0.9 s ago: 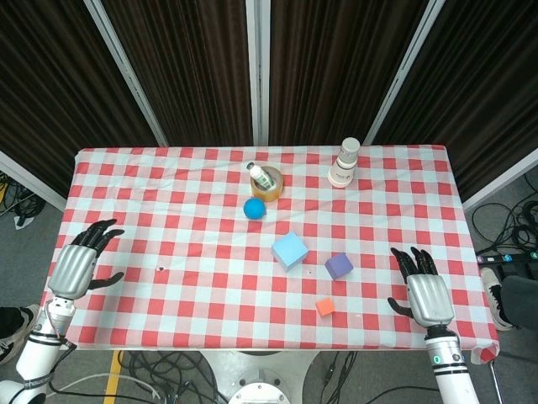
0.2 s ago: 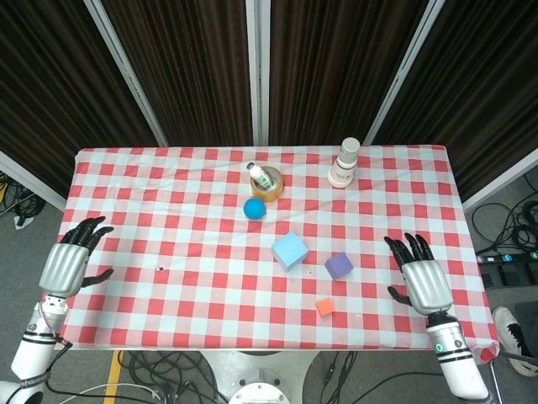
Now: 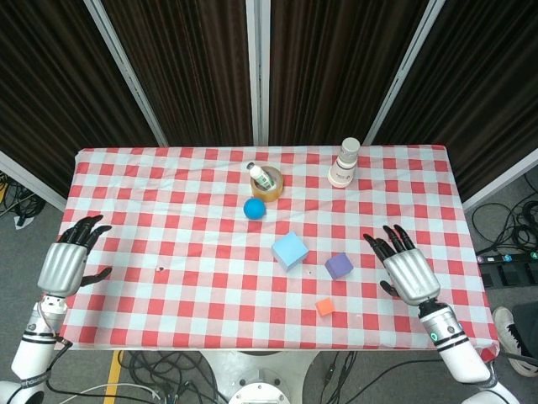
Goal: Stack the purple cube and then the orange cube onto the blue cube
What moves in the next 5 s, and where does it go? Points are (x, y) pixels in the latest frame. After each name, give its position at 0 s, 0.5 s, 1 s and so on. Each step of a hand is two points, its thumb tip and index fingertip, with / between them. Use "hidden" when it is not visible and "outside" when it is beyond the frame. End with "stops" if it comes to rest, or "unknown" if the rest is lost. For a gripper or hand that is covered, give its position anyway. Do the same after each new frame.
purple cube: (339, 266) (339, 266) (339, 266) (340, 264) (333, 257) (313, 245) (299, 243) (294, 244) stops
left robot hand: (112, 268)/(112, 227) (110, 263)/(108, 221) (108, 266)/(106, 225) (109, 266)/(107, 225) (109, 266)/(107, 225) (105, 265)/(103, 224) (101, 264)/(98, 223) (99, 263)/(96, 222) (98, 263)/(95, 222) (99, 263)/(96, 222) (105, 265)/(103, 224)
right robot hand: (380, 282)/(364, 235) (372, 278)/(335, 241) (356, 279)/(319, 244) (351, 275)/(318, 238) (341, 266)/(307, 228) (320, 254)/(282, 218) (306, 251)/(266, 219) (302, 251)/(261, 221) (303, 252)/(261, 221) (301, 252)/(253, 219) (331, 288)/(295, 252)

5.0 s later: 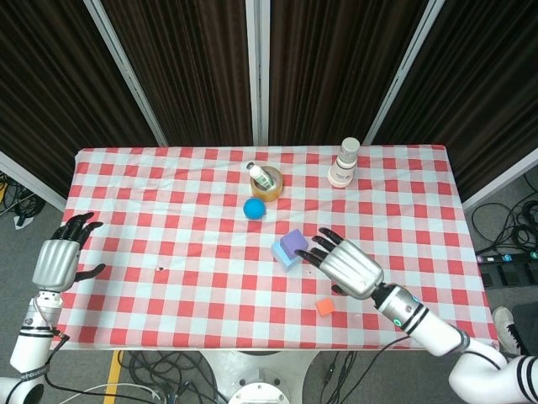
orange cube: (324, 307) (324, 307) (324, 307) (325, 307) (325, 306) (326, 292) (317, 256) (299, 231) (297, 232) (296, 235) (296, 238)
right robot hand: (331, 288)/(295, 252) (336, 305)/(306, 270) (335, 315)/(309, 281) (330, 318)/(305, 285) (326, 315)/(302, 285) (326, 301)/(300, 271) (318, 265)/(289, 235) (301, 240)/(268, 212) (298, 240)/(266, 213) (298, 242)/(266, 217) (297, 245)/(264, 221)

